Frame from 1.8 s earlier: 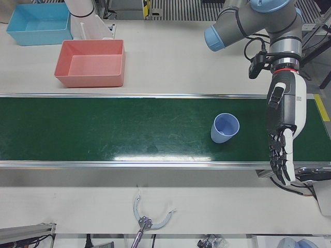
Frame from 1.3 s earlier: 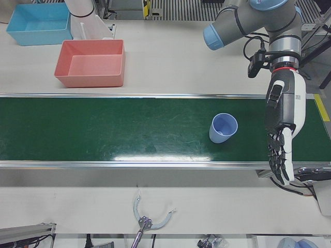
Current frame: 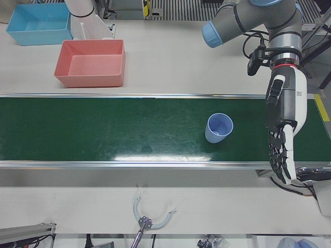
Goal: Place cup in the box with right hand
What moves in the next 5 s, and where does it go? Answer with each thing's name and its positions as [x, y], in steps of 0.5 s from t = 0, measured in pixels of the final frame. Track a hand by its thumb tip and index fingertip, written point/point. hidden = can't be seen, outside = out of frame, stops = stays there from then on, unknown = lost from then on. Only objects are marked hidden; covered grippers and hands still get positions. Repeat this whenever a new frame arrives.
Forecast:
blue plastic cup: [219, 128] [217, 128] [215, 128] [214, 128] [212, 128] [210, 128] [208, 128] [206, 128] [204, 128] [202, 128] [200, 128]

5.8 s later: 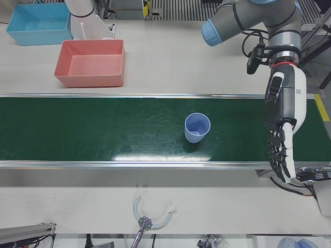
blue plastic cup: [197, 128] [195, 128] [194, 128] [192, 128] [190, 128] [188, 128] [186, 128] [184, 128] [182, 128] [181, 128] [179, 128]

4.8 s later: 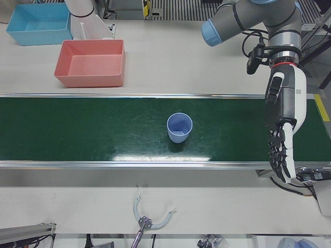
blue plastic cup: [179, 128] [177, 128] [176, 128] [174, 128] [172, 128] [170, 128] [168, 128] [166, 128] [164, 128] [163, 128] [161, 128]
five-fingered robot hand: [272, 100]/[288, 182] [272, 100]/[288, 182] [272, 101]/[288, 183] [272, 102]/[289, 183] [272, 103]/[290, 183] [273, 104]/[292, 183] [274, 105]/[293, 182] [273, 108]/[295, 184] [273, 110]/[297, 185] stops

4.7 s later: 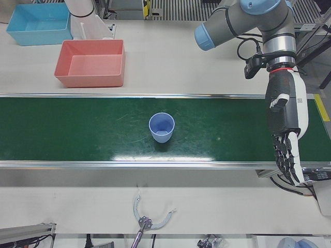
blue plastic cup: [162, 128] [160, 128] [158, 128] [156, 128] [154, 128] [152, 128] [151, 128] [149, 128] [147, 128] [145, 128] [143, 128]

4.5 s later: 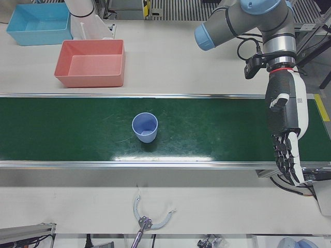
blue plastic cup: [145, 128] [143, 128] [141, 128] [140, 128] [138, 128] [136, 128] [134, 128] [132, 128] [130, 128] [128, 128] [126, 128]

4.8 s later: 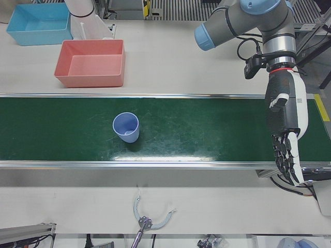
blue plastic cup: [127, 128] [125, 127] [123, 127] [121, 127] [119, 127] [117, 127] [115, 127] [113, 127] [111, 127] [109, 127] [107, 127]

